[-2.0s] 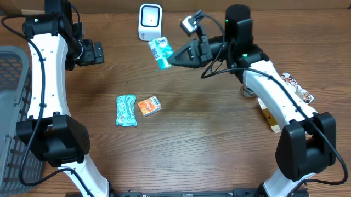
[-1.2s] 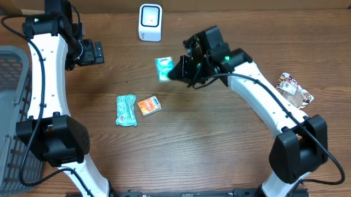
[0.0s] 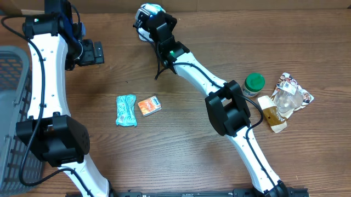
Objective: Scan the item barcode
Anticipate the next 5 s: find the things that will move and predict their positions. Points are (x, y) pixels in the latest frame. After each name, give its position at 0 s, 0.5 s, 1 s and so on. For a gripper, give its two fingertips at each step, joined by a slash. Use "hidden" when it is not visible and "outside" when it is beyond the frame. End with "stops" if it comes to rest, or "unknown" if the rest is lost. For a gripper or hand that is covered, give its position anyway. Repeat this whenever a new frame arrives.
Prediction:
small teal tissue pack: (153, 10) (190, 23) (227, 36) (253, 67) (255, 81) stops
small orange tissue pack: (149, 106) (149, 106) (149, 106) (149, 106) (149, 106) hidden hidden hidden (162, 92) (162, 92) (160, 87)
robot's right gripper: (163, 14)/(163, 14) (162, 27)/(162, 27) (219, 36)/(219, 36) (257, 75)/(257, 75) (239, 59)/(258, 66) (144, 90)/(160, 86) (127, 114)/(137, 110) (138, 113)/(149, 111) (160, 98)/(168, 99) (166, 96)/(173, 99) (167, 99)/(167, 99)

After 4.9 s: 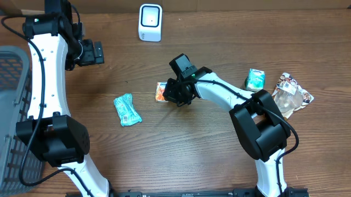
small orange tissue pack: (163, 92) (148, 68) (156, 58) (168, 41) hidden hidden (150, 13) (164, 27) (201, 66) (237, 104) (245, 112)
robot's right gripper: (168, 98)/(168, 99) (159, 76)/(159, 76) (168, 68)/(168, 68) (172, 67)/(172, 67) (170, 1)/(170, 1) (161, 14)/(161, 14) (159, 22)/(159, 22) (176, 25)/(176, 25) (228, 84)/(228, 84) (228, 104)/(249, 103) (148, 92)/(167, 87)

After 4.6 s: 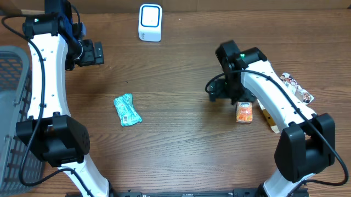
flat teal wipes packet: (127, 110) (131, 109) (134, 107) (137, 106) (157, 110) (164, 111) (165, 111) (166, 111) (166, 111) (166, 111) (170, 98)
robot's right gripper: (210, 98)/(236, 98) (138, 100)/(155, 95) (129, 107)/(137, 103) (143, 107)/(143, 107) (168, 108)/(179, 107) (172, 127)/(185, 127) (158, 120)/(172, 118) (180, 101)/(190, 101) (173, 107)/(181, 108) (175, 109)/(175, 109) (177, 90)/(177, 90)

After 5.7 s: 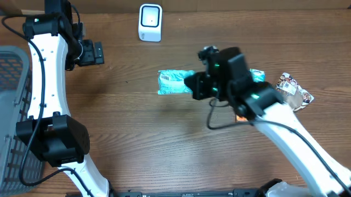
flat teal wipes packet: (177, 82) (163, 44) (149, 6) (155, 9) (160, 10) (178, 30) (204, 63) (231, 97) (240, 110) (237, 109) (234, 109)
robot's right gripper: (188, 81)/(188, 81) outside (153, 9)/(153, 9) (162, 10)/(162, 10) (162, 14)/(162, 14) (166, 42)/(166, 42) (200, 88)/(200, 88) (242, 103)/(242, 103) (242, 97)/(271, 100) (229, 91)/(259, 87) (243, 114)/(274, 107)

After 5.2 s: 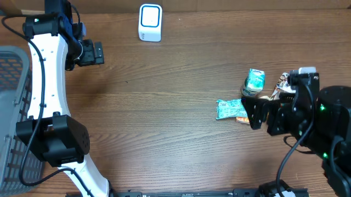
robot's left gripper: (74, 67)/(102, 61) (74, 67)/(102, 61) (74, 67)/(102, 61) (74, 67)/(102, 61) (74, 67)/(102, 61) (84, 72)/(116, 71) (72, 101)/(106, 99) (81, 113)/(112, 111) (82, 116)/(113, 115) stops
robot's right gripper: (247, 101)/(280, 96) (250, 100)/(281, 96) (239, 116)/(265, 110) stops

